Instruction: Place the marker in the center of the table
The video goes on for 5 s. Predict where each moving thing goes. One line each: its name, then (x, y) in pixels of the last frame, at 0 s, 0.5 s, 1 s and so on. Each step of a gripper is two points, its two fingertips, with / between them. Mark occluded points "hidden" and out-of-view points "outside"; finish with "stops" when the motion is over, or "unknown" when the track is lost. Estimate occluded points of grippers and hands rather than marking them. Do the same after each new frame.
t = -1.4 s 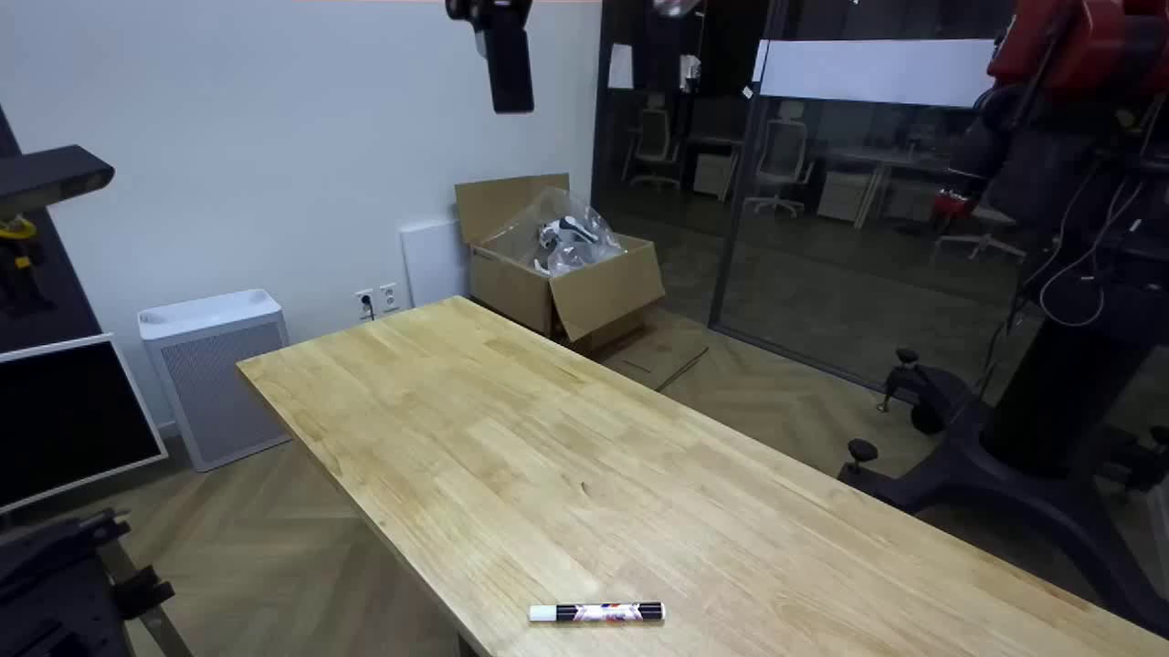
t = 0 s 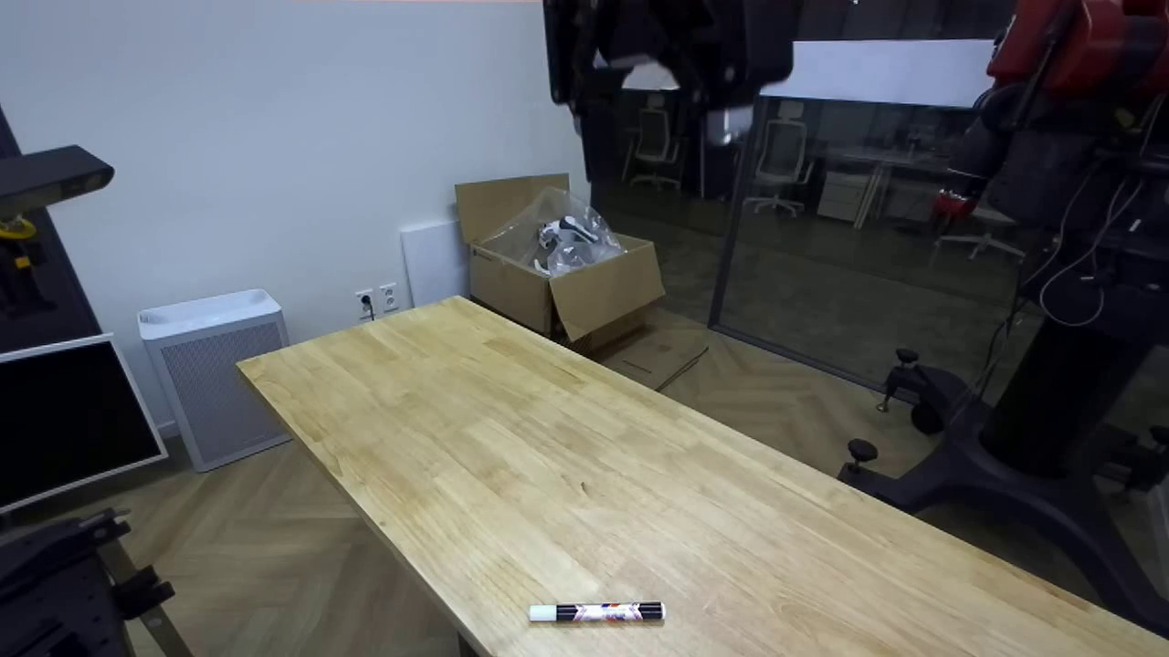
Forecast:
black marker with white cap: (597, 613) (597, 613) (597, 613) (597, 613) (597, 613) (597, 613) (597, 613) (597, 613) (596, 615) (594, 617) (594, 574)
black two-finger robot gripper: (601, 179)/(716, 197) (592, 335)/(644, 400) (585, 385)/(630, 454) (580, 447)/(610, 514) (577, 518)/(587, 576) (582, 556)/(585, 611) (593, 573)/(597, 629) (604, 589)/(610, 647) (613, 600)/(618, 645) (621, 608)/(624, 633) (619, 565)/(623, 580)

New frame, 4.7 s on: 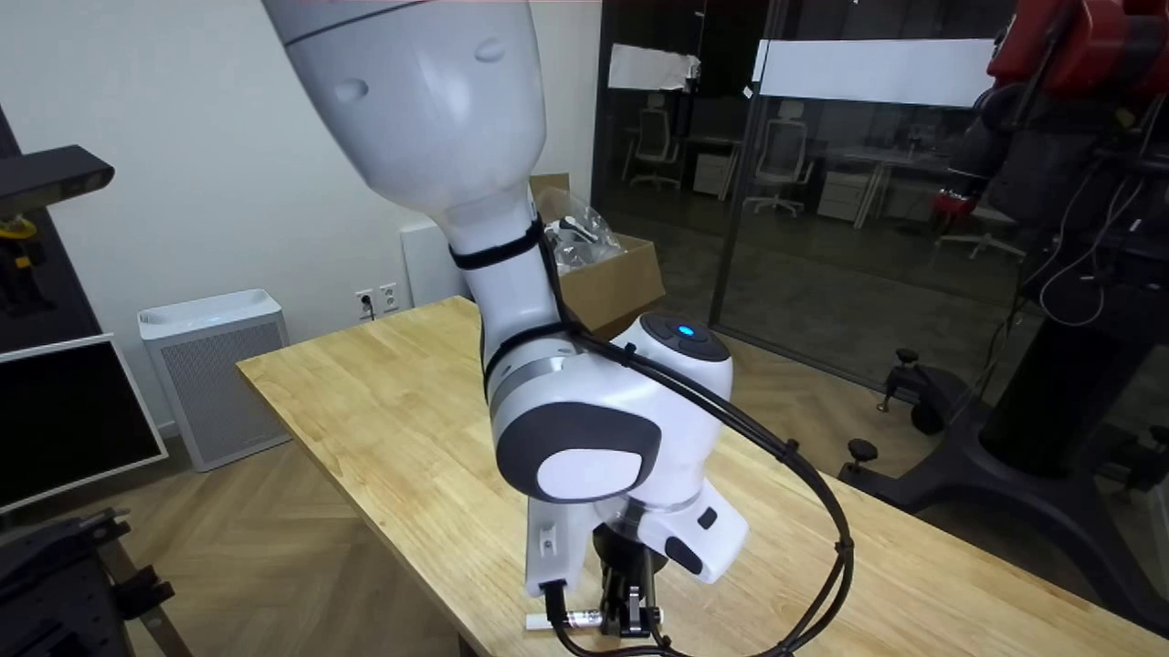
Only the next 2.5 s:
black marker with white cap: (594, 619) (595, 535) (583, 485) (563, 473) (557, 489) (557, 489)
black two-finger robot gripper: (625, 611)/(626, 628) (613, 524)/(619, 538) (595, 473)/(602, 484) (574, 460)/(582, 469) (565, 472)/(579, 484) (553, 456)/(594, 484)

